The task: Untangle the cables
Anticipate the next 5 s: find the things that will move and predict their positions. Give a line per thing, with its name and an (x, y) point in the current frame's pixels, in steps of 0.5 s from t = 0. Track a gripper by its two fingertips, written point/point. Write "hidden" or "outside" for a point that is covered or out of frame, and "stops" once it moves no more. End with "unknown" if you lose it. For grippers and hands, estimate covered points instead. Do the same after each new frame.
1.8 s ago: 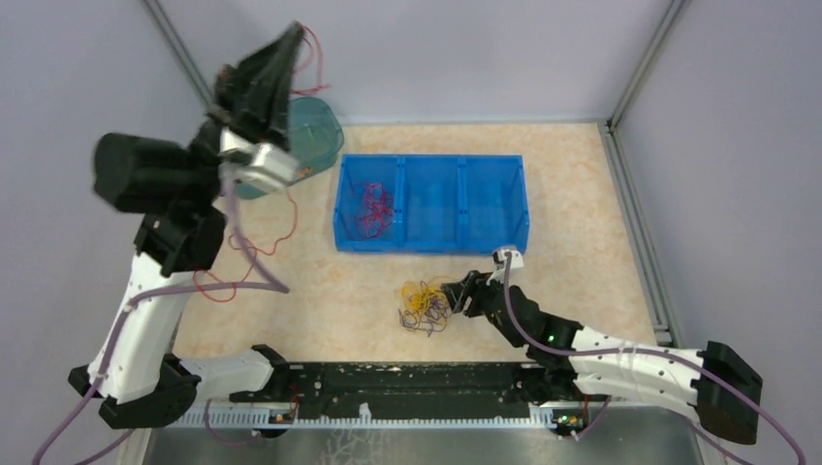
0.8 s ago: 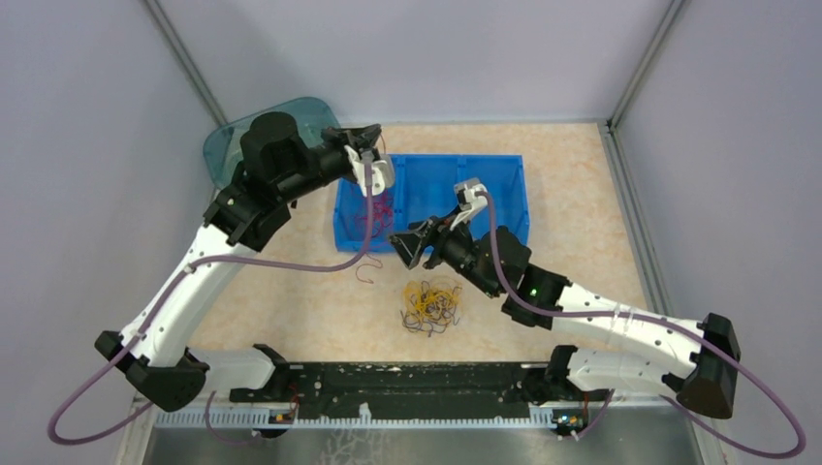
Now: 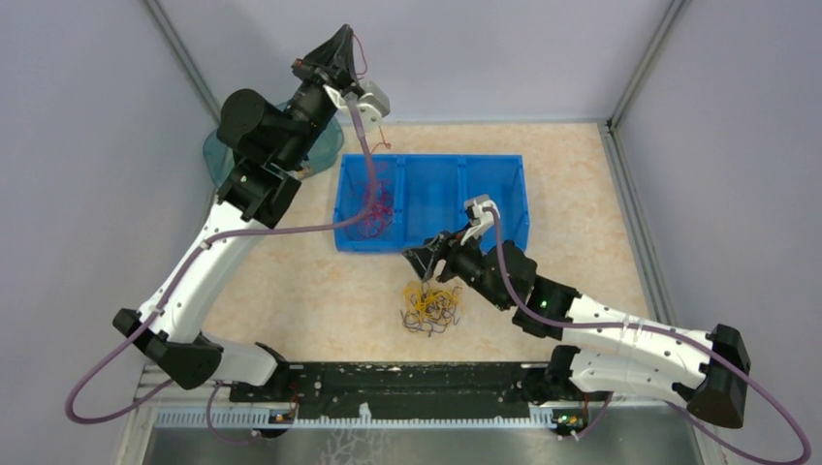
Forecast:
red cable: (376, 146) (375, 169) (374, 188) (374, 204) (374, 213) stops
robot's left gripper: (349, 28)/(349, 28) (360, 45)/(360, 46) (358, 81)/(359, 82) (371, 151)/(373, 156) (369, 150)/(382, 179) (365, 199)/(373, 233) (392, 270)/(394, 295) (408, 275)/(409, 294) (406, 279)/(406, 279) (395, 266)/(395, 282) (388, 264)/(388, 283)
robot's right gripper: (403, 248)/(424, 240) (413, 251)/(434, 244) (418, 248)/(438, 241) (425, 250)/(444, 245) (428, 251)/(448, 247) (433, 284)/(453, 280) (445, 299)/(457, 297) (450, 300)/(459, 299) (458, 299)/(460, 298) (470, 290)/(479, 290) (455, 317)/(465, 316)

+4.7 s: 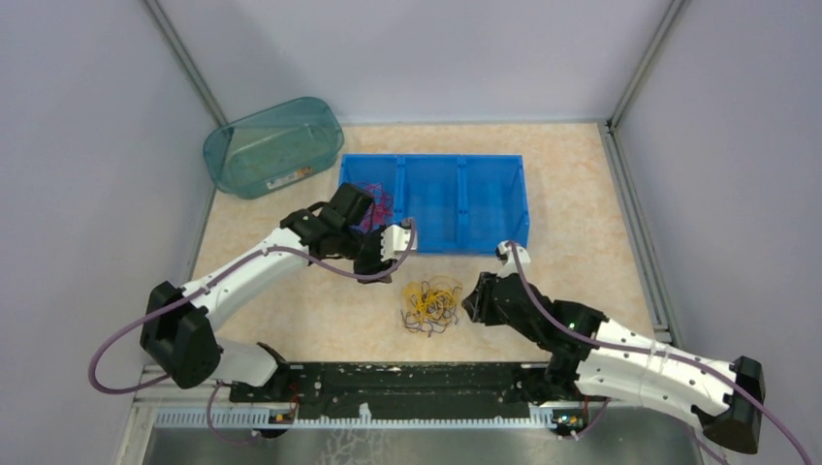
purple cable: (430, 312) (430, 312) (426, 316) (420, 321) (414, 308) (409, 317) (408, 322) (409, 322) (411, 320) (426, 320) (411, 304)
yellow and purple cable tangle: (430, 306) (430, 306) (424, 309) (416, 313) (409, 302) (405, 311) (405, 315) (405, 316) (406, 314) (421, 315) (411, 299)
robot's left gripper: (390, 262)/(391, 281) (387, 266)/(387, 285) (385, 268)/(384, 288) (391, 247)/(388, 270) (392, 269)/(388, 288) (401, 271)/(399, 279) (392, 288)/(384, 307) (397, 281)/(396, 287) (389, 267)/(389, 267) (376, 257)/(377, 291) (398, 254)/(392, 293)
robot's right gripper: (464, 301)/(475, 300) (447, 319)/(456, 317) (445, 310)/(446, 310) (412, 286)/(412, 286) (403, 273)/(404, 273) (396, 297)/(397, 297) (397, 299)/(398, 299) (396, 298)/(397, 298) (408, 298)/(408, 298) (423, 288)/(423, 288) (405, 264)/(405, 263)

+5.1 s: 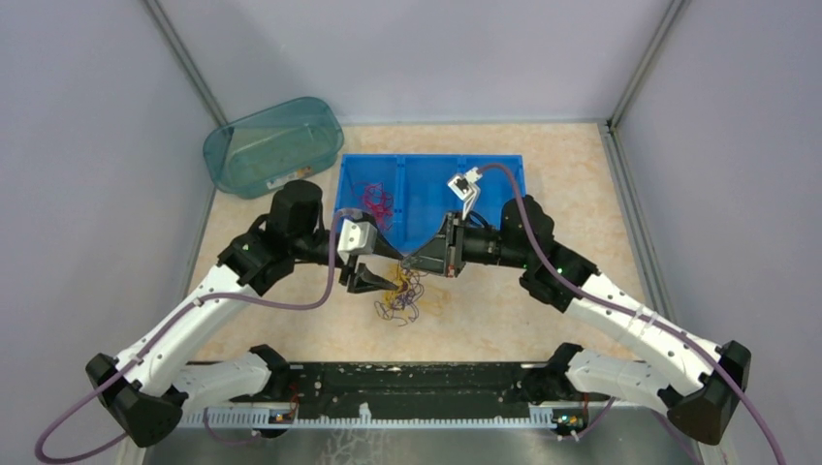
robot's left gripper: (403, 260)/(398, 288) (390, 272)/(385, 312) (374, 279)/(366, 317) (372, 282)/(362, 319) (373, 278)/(363, 317) (373, 279)/(363, 317) (373, 278)/(363, 317) (373, 277)/(363, 316) (375, 278)/(367, 318) (385, 269)/(381, 306) (391, 256)/(391, 293)
robot's right gripper: (402, 261)/(402, 261) (404, 260)/(404, 259) (402, 275)/(403, 274) (401, 280)/(418, 274) (430, 322)/(440, 320) (420, 313)/(426, 312) (428, 309)/(438, 307) (424, 308)/(427, 308) (420, 307)/(420, 307) (409, 265)/(409, 265) (390, 253)/(390, 253)

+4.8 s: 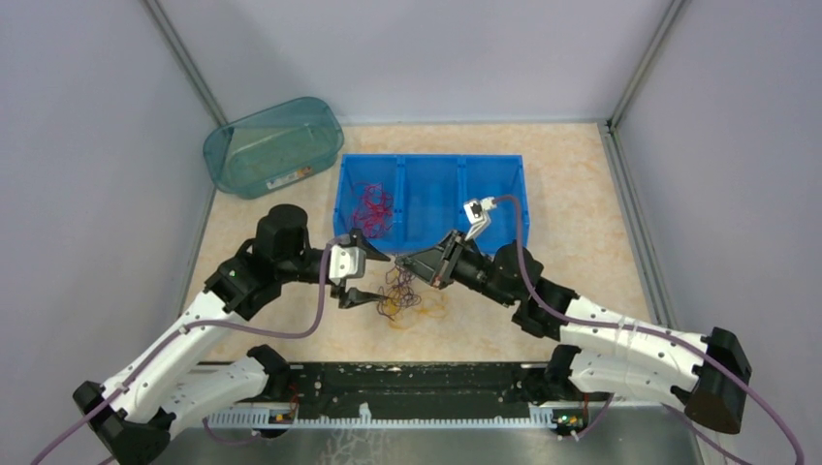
purple cable: (399, 289) (396, 289) (396, 292) (391, 294) (389, 287) (391, 269) (395, 247) (380, 218) (372, 206) (364, 214) (363, 209)
yellow and purple cable tangle: (405, 299) (402, 301) (402, 301) (397, 303) (394, 304) (405, 303) (410, 300) (415, 295) (412, 299) (385, 318) (390, 308)
robot's left gripper: (391, 262)/(388, 298) (393, 260)/(392, 287) (394, 277)/(394, 277) (387, 269)/(387, 269) (391, 255)/(391, 255) (386, 229)/(386, 229) (375, 188)/(375, 188) (356, 145)/(356, 145) (344, 121)/(344, 121) (357, 137)/(357, 137) (355, 138)/(355, 138)
robot's right gripper: (396, 258)/(397, 258) (390, 251)/(391, 251) (391, 252)/(392, 252) (410, 263)/(423, 259) (396, 271)/(415, 259) (378, 252)/(397, 239) (394, 270)/(412, 259) (412, 287)/(429, 280) (418, 287)/(437, 278) (403, 274)/(421, 261) (380, 282)/(397, 268)

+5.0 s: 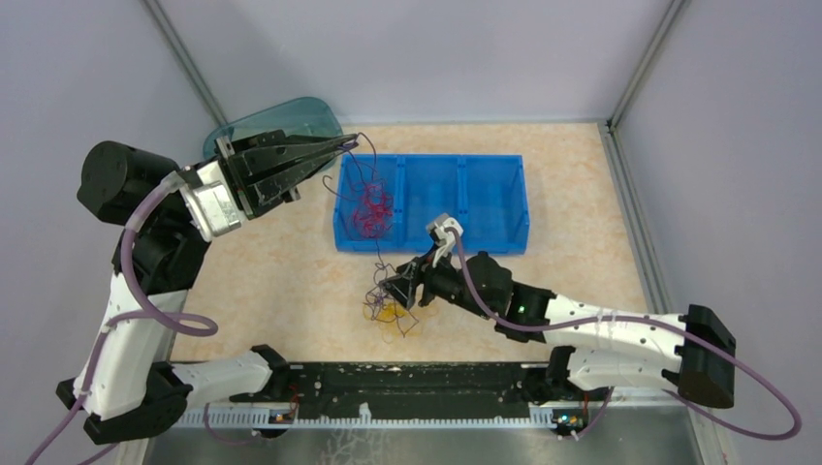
purple cable: (363, 208) (363, 209) (350, 185) (292, 119) (207, 50) (290, 104) (373, 157) (434, 194) (433, 194) (425, 143) (372, 37)
yellow and purple cable tangle: (390, 307) (402, 301) (433, 293) (460, 301) (448, 303) stops
robot's left gripper: (356, 139)/(356, 139) (344, 143)/(344, 143) (311, 110)/(311, 110) (226, 21)/(226, 21) outside (305, 45)/(305, 45) (401, 110)/(401, 110) (420, 114)/(420, 114) (430, 119)/(430, 119) (394, 37)/(394, 37) outside
robot's right gripper: (380, 281)/(396, 268) (405, 256)/(408, 254) (455, 265)/(456, 265) (462, 272)/(463, 272) (462, 278)/(462, 278) (458, 282)/(459, 282) (459, 282)/(459, 282) (461, 283)/(461, 283) stops

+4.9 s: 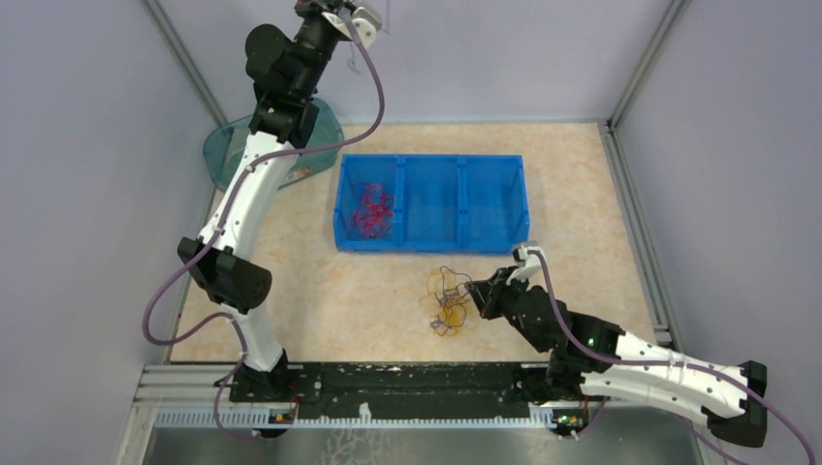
purple cable: (370, 32) (392, 73) (399, 112) (426, 132) (432, 183) (434, 202) (429, 213) stops
yellow and purple cable tangle: (448, 303) (448, 303) (448, 303) (448, 303) (448, 303) (448, 303) (448, 303) (448, 303) (447, 305) (438, 297) (424, 282)
robot's left gripper: outside (362, 3)/(362, 3) (396, 63)/(396, 63) (412, 79)/(412, 79) (430, 147)/(430, 147) (437, 161)/(437, 161) (429, 135)/(442, 173) (427, 188)/(424, 232) (432, 258)/(423, 289) (432, 274)/(432, 274) (432, 251)/(432, 251)
robot's right gripper: (467, 283)/(467, 283) (466, 283)/(467, 283) (467, 283)/(467, 283) (467, 284)/(468, 284) (468, 283)/(469, 282) (468, 282)/(469, 282) (468, 280)/(468, 280) (462, 276)/(462, 276) (445, 271)/(445, 271) stops

